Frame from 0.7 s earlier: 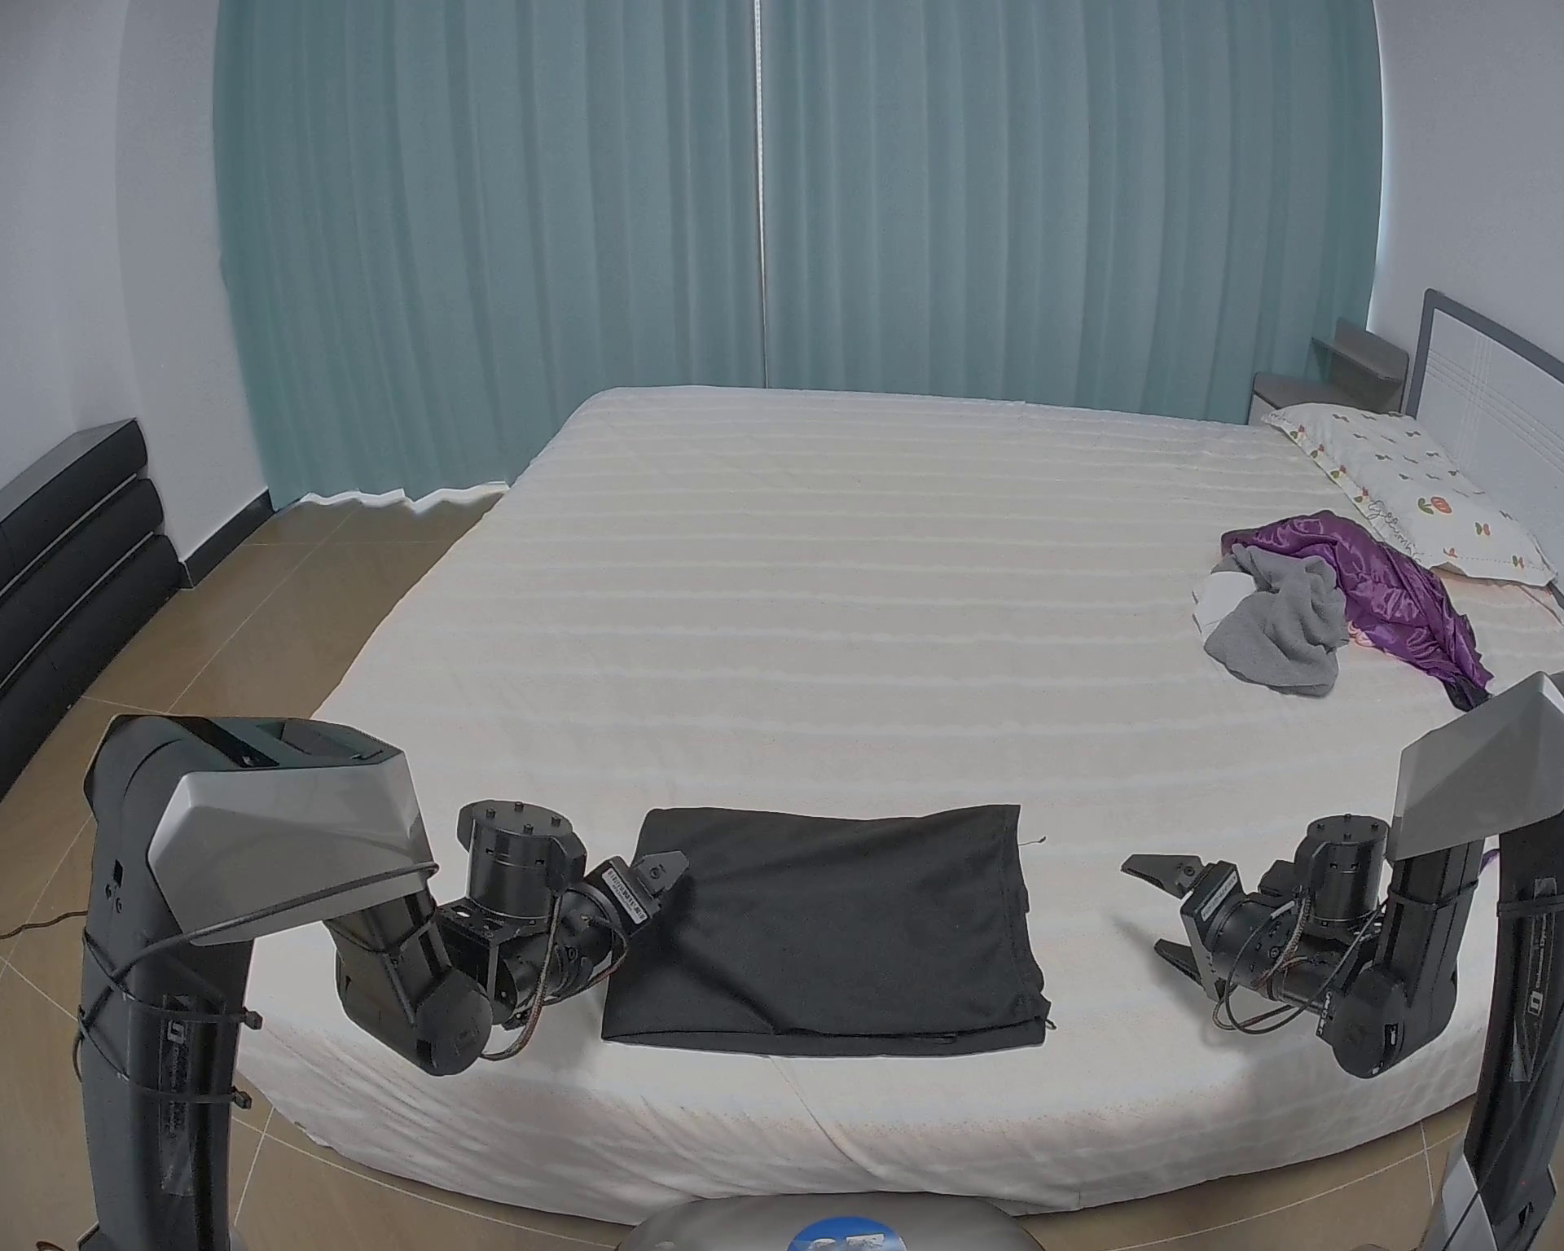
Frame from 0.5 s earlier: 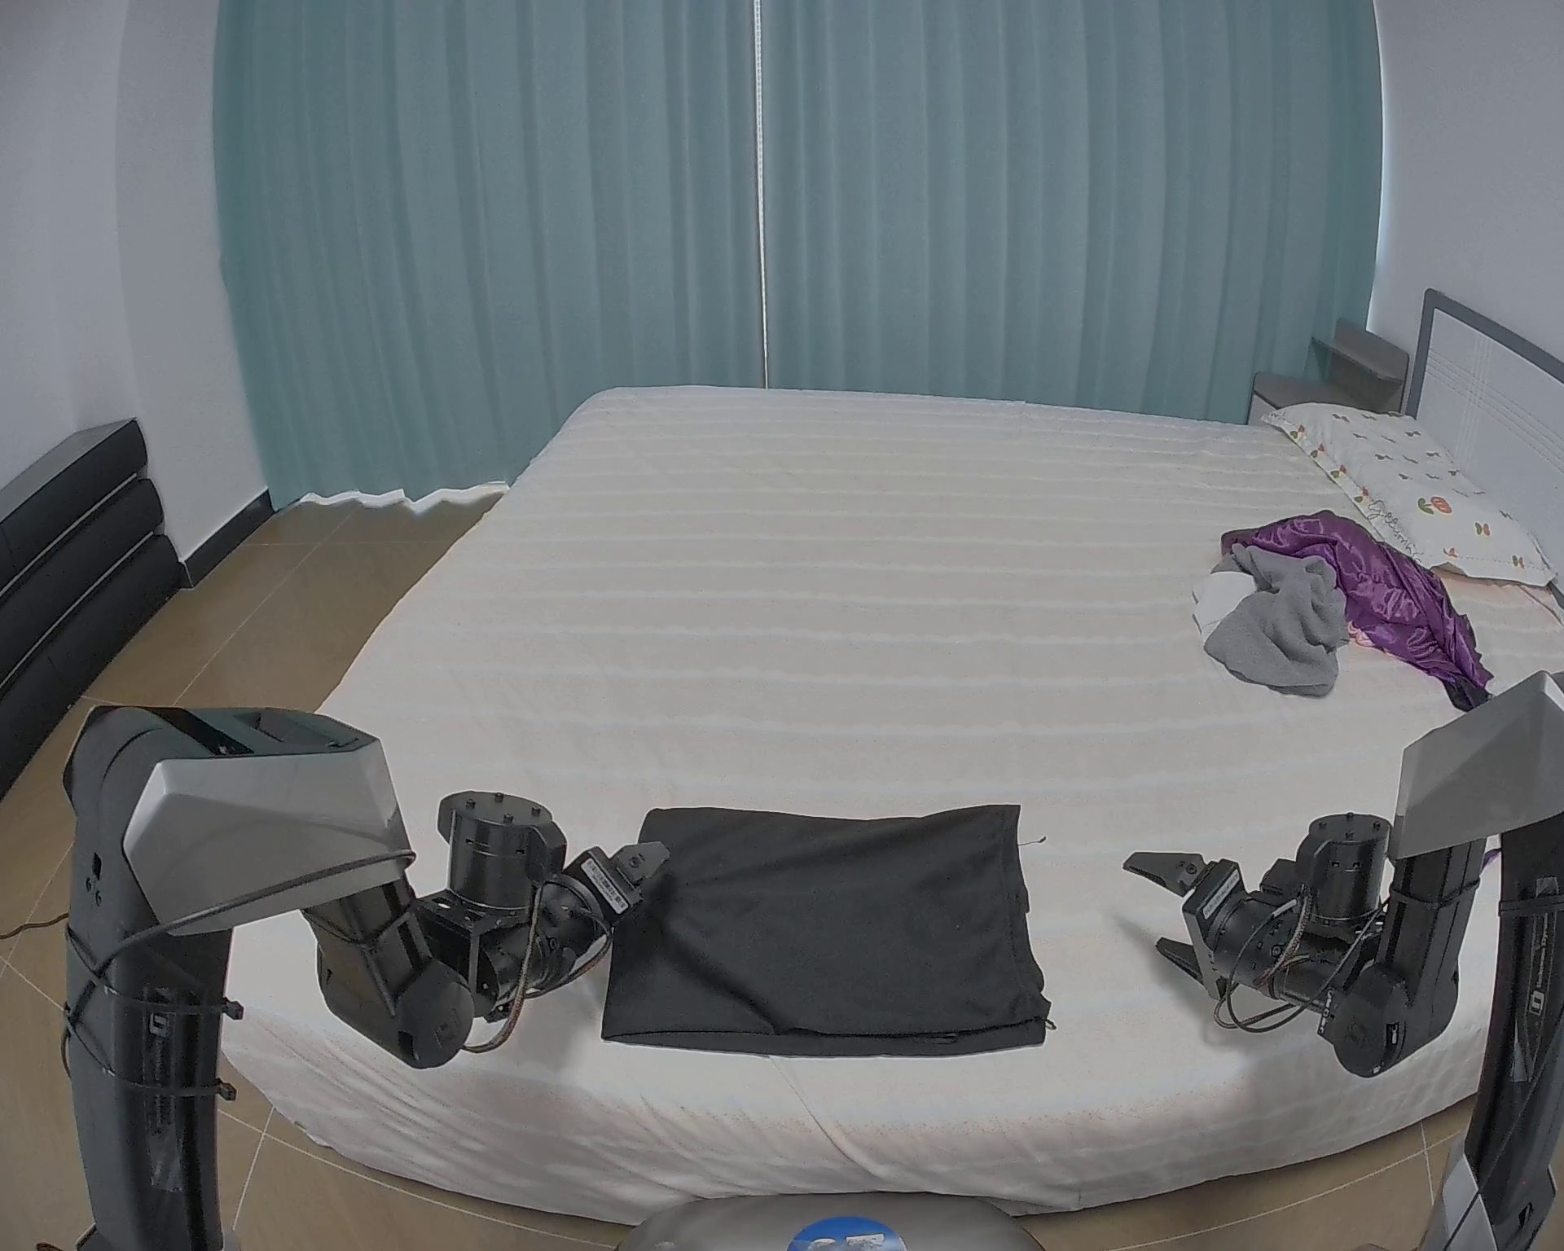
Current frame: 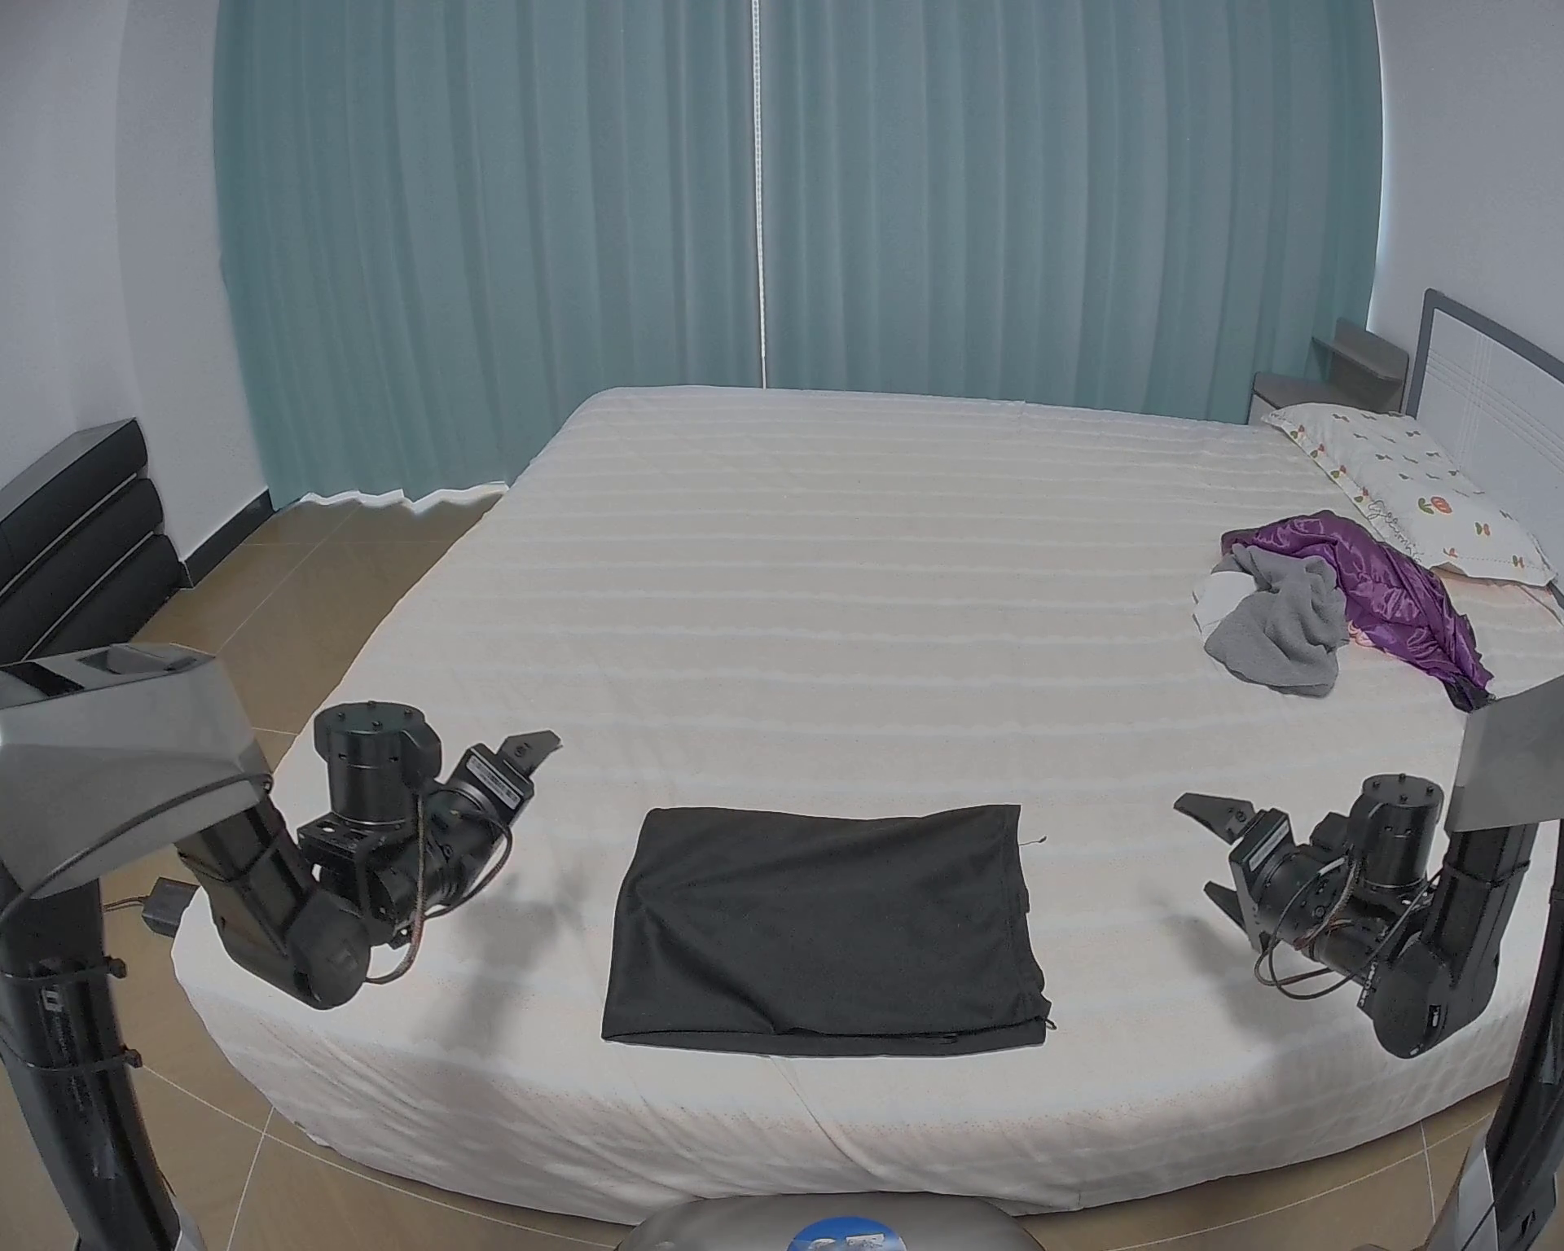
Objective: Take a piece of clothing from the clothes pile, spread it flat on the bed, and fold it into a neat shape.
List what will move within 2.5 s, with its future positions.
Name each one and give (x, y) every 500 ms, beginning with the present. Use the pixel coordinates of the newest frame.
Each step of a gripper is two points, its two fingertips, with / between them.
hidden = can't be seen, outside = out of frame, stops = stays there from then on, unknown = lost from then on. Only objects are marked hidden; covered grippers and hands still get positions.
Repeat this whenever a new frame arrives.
robot's left gripper: (493, 825)/(551, 740) (360, 700)/(412, 593) (138, 655)/(190, 556) outside outside (21, 992)/(124, 1050)
robot's right gripper: (1181, 806)/(1208, 889) (1345, 680)/(1370, 757) (1431, 839)/(1469, 854) (1468, 1055)/(1526, 971) (1556, 979)/outside (1486, 1034)/outside

